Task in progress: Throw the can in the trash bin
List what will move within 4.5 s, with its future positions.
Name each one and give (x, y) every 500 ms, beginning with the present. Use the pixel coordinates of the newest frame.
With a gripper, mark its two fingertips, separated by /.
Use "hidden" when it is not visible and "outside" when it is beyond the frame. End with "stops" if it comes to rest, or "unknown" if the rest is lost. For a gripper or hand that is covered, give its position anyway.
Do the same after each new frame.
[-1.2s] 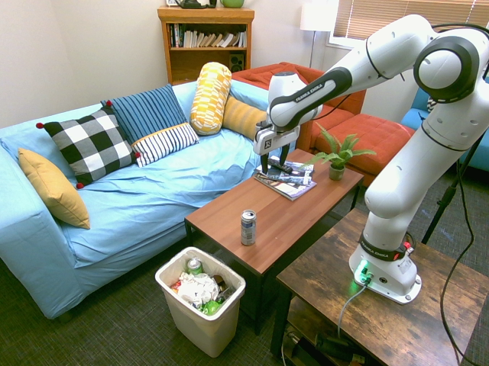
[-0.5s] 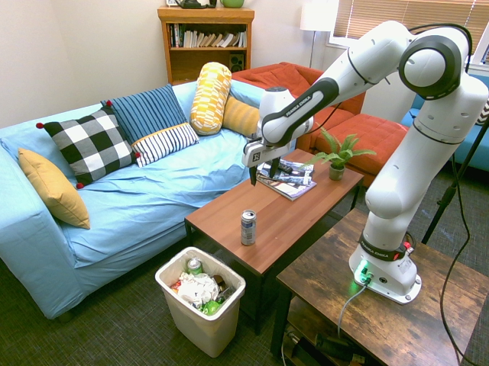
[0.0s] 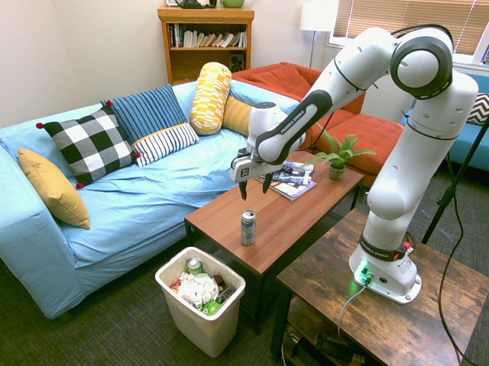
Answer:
silver drink can: (248, 228) (248, 228) (248, 228) (248, 228) (249, 228) (232, 239) (209, 255) (198, 260) stops
robot gripper: (244, 201)/(264, 193) (243, 217)/(263, 210) (241, 223)/(260, 216) (240, 226)/(259, 219) (242, 227)/(258, 221) (226, 240)/(239, 233) (203, 257)/(214, 249) (191, 263)/(203, 254) (188, 263)/(202, 254) (186, 264)/(203, 253)

